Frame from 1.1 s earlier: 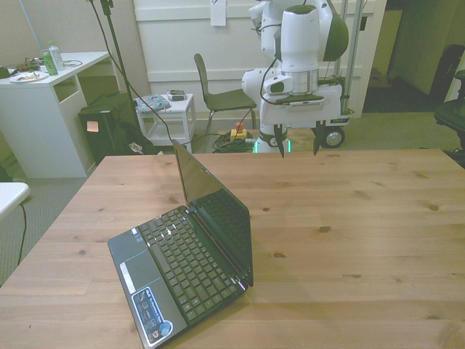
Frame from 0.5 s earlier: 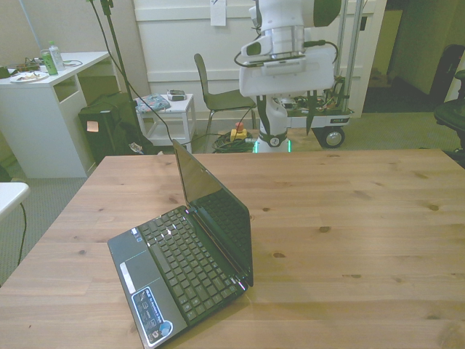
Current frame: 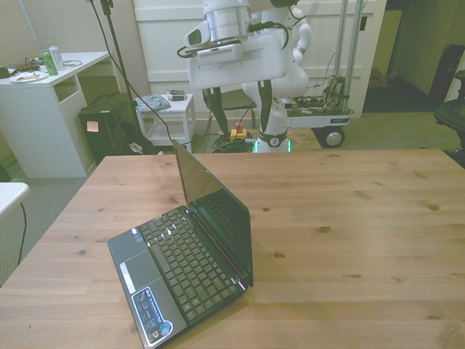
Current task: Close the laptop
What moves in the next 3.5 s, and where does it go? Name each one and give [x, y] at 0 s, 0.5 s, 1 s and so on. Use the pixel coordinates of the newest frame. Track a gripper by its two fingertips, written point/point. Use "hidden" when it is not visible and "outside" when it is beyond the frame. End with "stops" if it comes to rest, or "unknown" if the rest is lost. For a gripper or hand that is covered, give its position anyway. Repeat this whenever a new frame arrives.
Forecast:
black laptop: [186, 257] [186, 257] [186, 257] [184, 258] [178, 262] [174, 266] [173, 270] [173, 273]
robot gripper: [227, 136]/[264, 127] [219, 145]/[246, 141] [211, 155]/[228, 156] [192, 163]/[198, 166] [158, 174]/[161, 176] [142, 197]/[144, 200] [146, 216]/[147, 219] [148, 231]/[150, 234]

